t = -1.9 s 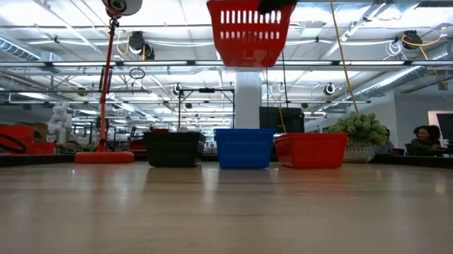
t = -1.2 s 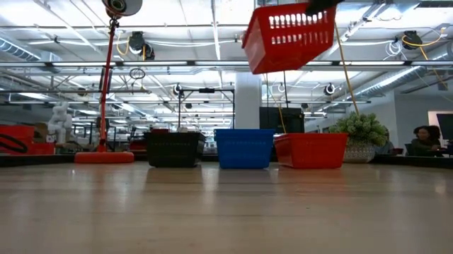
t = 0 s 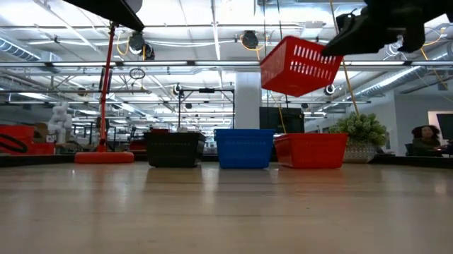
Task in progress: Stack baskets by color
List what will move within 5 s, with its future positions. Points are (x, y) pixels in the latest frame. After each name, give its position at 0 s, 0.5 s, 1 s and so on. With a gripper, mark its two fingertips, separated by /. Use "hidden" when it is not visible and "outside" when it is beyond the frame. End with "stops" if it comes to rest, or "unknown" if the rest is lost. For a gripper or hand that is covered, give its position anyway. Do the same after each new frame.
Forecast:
red slotted plastic basket: (301, 66) (292, 54) (293, 78) (298, 102) (298, 108) (297, 112) (297, 117) (304, 116) (311, 115) (315, 121) (312, 128)
robot's left gripper: (144, 31)/(140, 30) (156, 39)/(154, 40) (166, 38)/(164, 37) (164, 42)/(161, 40) stops
robot's right gripper: (323, 49)/(322, 49) (312, 44)/(312, 44) (309, 72)/(308, 72) (313, 88)/(313, 88) (312, 97)/(312, 97) (310, 104)/(310, 104) (312, 107)/(312, 107) (316, 96)/(316, 96) (330, 89)/(330, 89) (329, 104)/(328, 104) (326, 113)/(326, 113)

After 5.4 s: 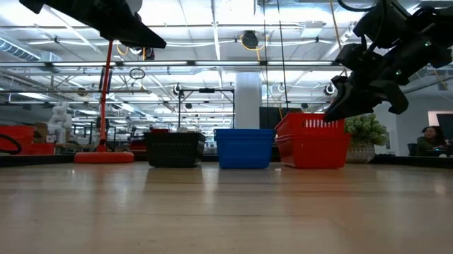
red slotted plastic basket: (311, 133) (310, 142) (311, 147) stops
robot's left gripper: (166, 45)/(164, 42) (166, 45)/(164, 43) (166, 45)/(164, 43) (168, 51)/(167, 49) (169, 53)/(169, 52) (150, 50)/(150, 50) (145, 63)/(145, 63) (145, 63)/(145, 63) (145, 61)/(145, 61) (145, 60)/(145, 60) (136, 63)/(136, 63)
robot's right gripper: (324, 116)/(324, 116) (322, 124)/(320, 122) (324, 115)/(320, 114) (314, 72)/(313, 73) (318, 67)/(318, 67) (323, 66)/(323, 66) (337, 76)/(337, 76) (344, 72)/(344, 72) (353, 63)/(353, 63) (360, 59)/(360, 59) (360, 61)/(360, 61)

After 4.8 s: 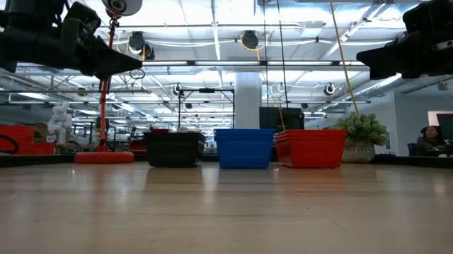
robot's left gripper: (142, 62)/(142, 62) (129, 60)/(129, 60) (122, 44)/(122, 44) (109, 27)/(109, 27) (100, 36)/(100, 36) (104, 56)/(104, 56) (108, 66)/(108, 65) stops

